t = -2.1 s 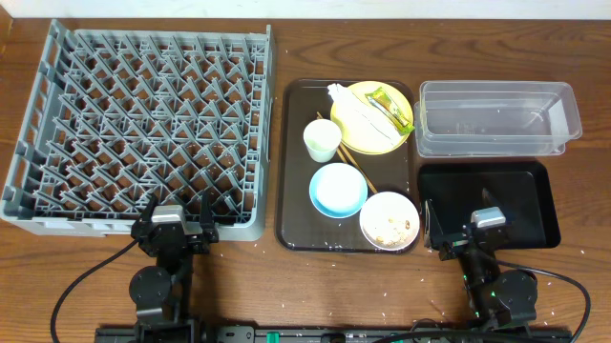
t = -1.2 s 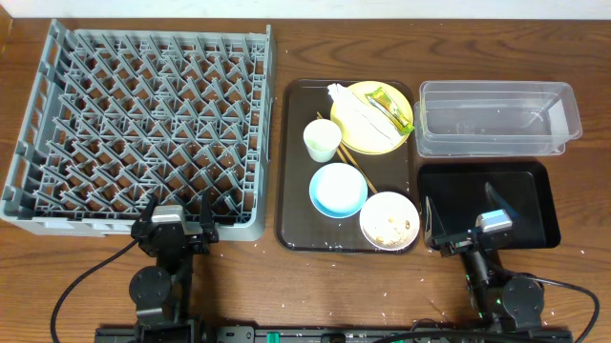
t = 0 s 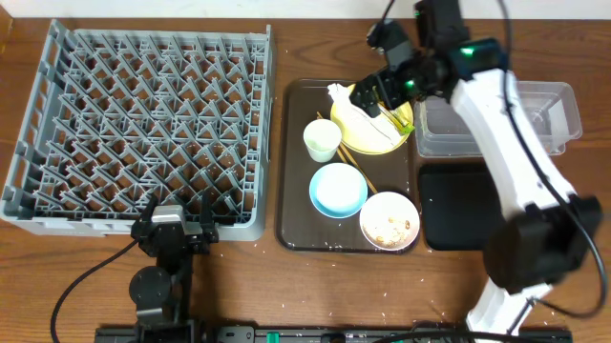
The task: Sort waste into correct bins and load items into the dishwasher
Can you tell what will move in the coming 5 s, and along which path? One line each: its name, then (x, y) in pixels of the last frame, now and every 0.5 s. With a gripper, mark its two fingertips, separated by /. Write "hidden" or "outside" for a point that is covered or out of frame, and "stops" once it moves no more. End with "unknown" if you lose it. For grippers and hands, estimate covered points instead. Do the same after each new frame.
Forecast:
white paper napkin: (364, 113) (364, 113) (364, 115) (414, 64) (497, 121) (501, 138) stops
green and yellow snack wrapper: (390, 111) (390, 111) (388, 112) (385, 111) (385, 111) (385, 111) (385, 111) (385, 112) (399, 111) (476, 82) (474, 121)
robot's right gripper: (352, 99)/(388, 79) (356, 129)/(376, 118) (371, 129)/(371, 129) (447, 48)/(447, 48) (494, 98)/(502, 124) (443, 44)/(488, 58) (359, 91)/(393, 77) (367, 116)/(391, 106) (380, 116)/(380, 116) (487, 68)/(487, 68) (487, 100)/(504, 137)

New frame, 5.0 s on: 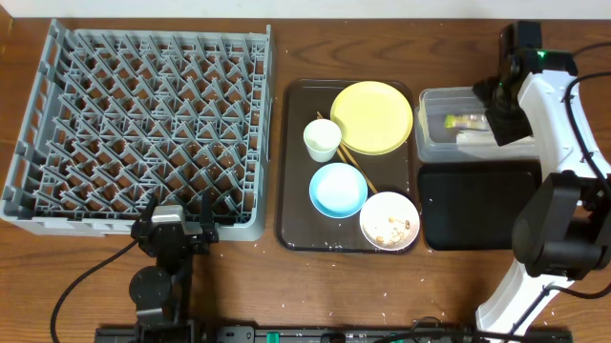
pale pink bowl: (390, 221) (390, 221) (390, 221) (390, 221) (390, 221) (405, 211) (440, 189) (458, 197) (479, 189) (491, 189) (494, 190)
rice and food scraps: (390, 225) (390, 225) (390, 225) (390, 225) (390, 225) (405, 215) (440, 193) (460, 205) (475, 215) (485, 219) (487, 218)
robot's right gripper: (487, 100)/(504, 137) (439, 71)/(485, 90) (363, 184)/(392, 179) (351, 219)/(371, 210) (368, 236)/(369, 235) (368, 229)/(368, 229) (402, 183)/(402, 183) (441, 192)/(441, 192) (474, 181)/(474, 181) (495, 182)/(495, 182) (494, 185)/(494, 185)

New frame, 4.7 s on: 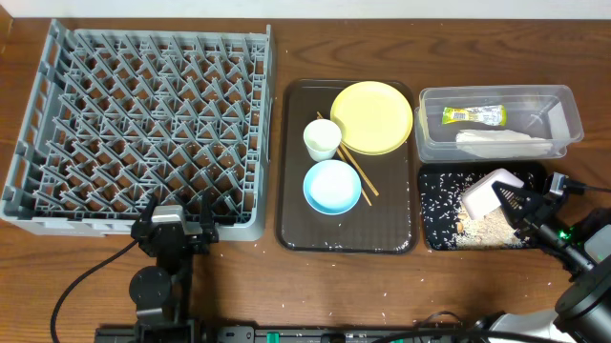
pale pink bowl: (492, 193) (496, 187) (472, 182) (431, 186) (400, 203) (393, 213) stops
white cup: (322, 140) (322, 140) (322, 140) (322, 140) (322, 140) (322, 140) (322, 140) (322, 140) (323, 135) (332, 116) (346, 92)
robot's left gripper: (157, 196)/(203, 194) (157, 196)/(203, 194) (157, 196)/(203, 194) (157, 196)/(203, 194) (157, 196)/(203, 194) (157, 196)/(203, 194) (157, 196)/(203, 194) (157, 196)/(203, 194) (157, 196)/(203, 194) (159, 196)/(204, 193) (171, 164)/(214, 162)
robot's right gripper: (495, 184)/(495, 184) (494, 185)/(494, 185) (492, 174)/(492, 174) (406, 178)/(406, 178) (371, 211)/(371, 211) (362, 223)/(371, 220) (342, 162)/(363, 158) (331, 124)/(351, 124) (339, 132)/(339, 132) (352, 113)/(352, 113) (358, 97)/(358, 97)

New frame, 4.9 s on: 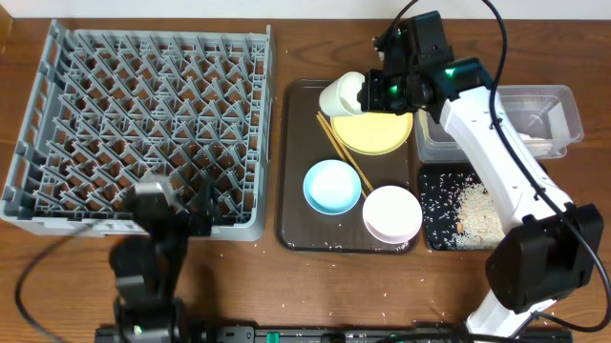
white cup: (344, 94) (354, 83) (341, 89) (315, 105) (299, 115) (289, 122) (282, 125) (269, 116) (243, 104) (229, 130) (224, 175)
robot's left gripper: (165, 176)/(209, 174) (220, 122)/(247, 121) (258, 153)/(257, 121) (267, 136)/(264, 116) (277, 129)/(273, 113) (289, 135)/(286, 118) (289, 133)/(287, 123) (266, 121)/(264, 112) (241, 117)/(243, 99) (212, 124)/(235, 109) (201, 176)/(229, 165)
robot's right gripper: (360, 97)/(360, 97) (366, 85)/(366, 85) (355, 83)/(355, 83) (321, 100)/(321, 100) (303, 111)/(303, 111) (286, 121)/(286, 121) (283, 124)/(287, 120) (347, 93)/(363, 93) (345, 106)/(373, 103) (346, 111)/(378, 105) (347, 111)/(380, 105)

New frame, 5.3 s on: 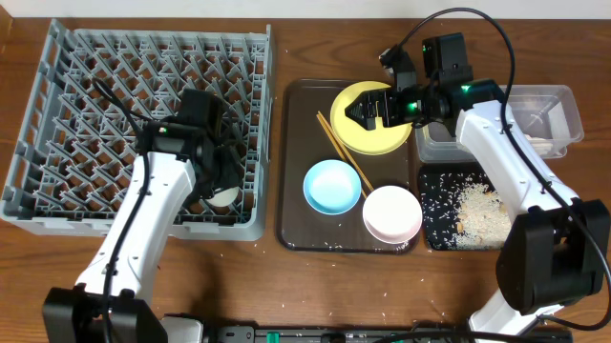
light blue bowl: (332, 187) (332, 187) (332, 187) (332, 187) (332, 187) (332, 187) (332, 187) (333, 177) (313, 155) (276, 117) (236, 99)
robot's left gripper: (202, 188)/(230, 178) (214, 192)/(242, 184) (214, 195)/(246, 186) (211, 183)/(248, 172) (257, 154)/(296, 149) (287, 177)/(323, 177) (300, 181)/(324, 182) (315, 182)/(317, 182) (308, 166)/(310, 166) (266, 120)/(267, 119) (170, 102)/(172, 102)
robot's right gripper: (347, 112)/(380, 106) (347, 112)/(380, 107) (347, 113)/(380, 108) (347, 113)/(380, 108) (367, 102)/(408, 93) (378, 103)/(422, 97) (381, 102)/(427, 96) (391, 90)/(438, 86) (486, 56)/(534, 71) (501, 68)/(548, 88) (498, 75)/(545, 96)

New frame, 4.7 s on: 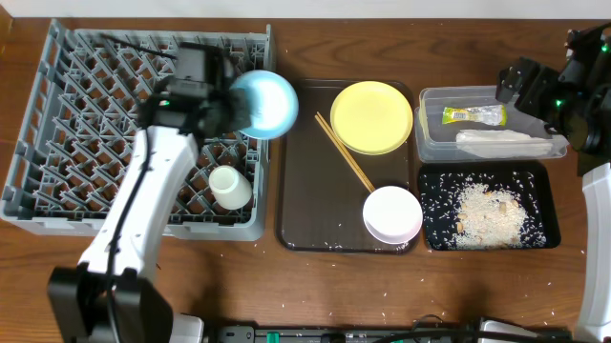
pale pink bowl: (392, 214) (392, 214) (392, 214) (392, 214) (392, 214) (392, 214) (392, 214) (392, 214) (394, 214) (381, 197) (326, 131)
light blue bowl: (264, 104) (223, 96) (189, 92) (202, 103) (220, 110) (233, 124) (237, 131) (238, 131) (238, 131) (238, 131) hidden
wooden chopstick: (346, 158) (346, 158) (346, 158) (346, 158) (346, 158) (346, 158) (346, 158) (346, 158) (346, 158) (339, 154) (329, 154)
wooden chopstick: (347, 153) (347, 153) (347, 153) (347, 153) (347, 153) (347, 153) (347, 153) (347, 153) (347, 153) (341, 145) (338, 141)
robot's left gripper: (229, 107)/(231, 107) (151, 99)/(152, 99) (171, 101)/(172, 101) (191, 105)/(192, 105) (191, 110)/(209, 109) (221, 113)/(254, 115) (290, 135)/(326, 139) (360, 201)/(391, 201) (369, 215)/(389, 214) (362, 206)/(363, 206) (306, 133)/(308, 133)

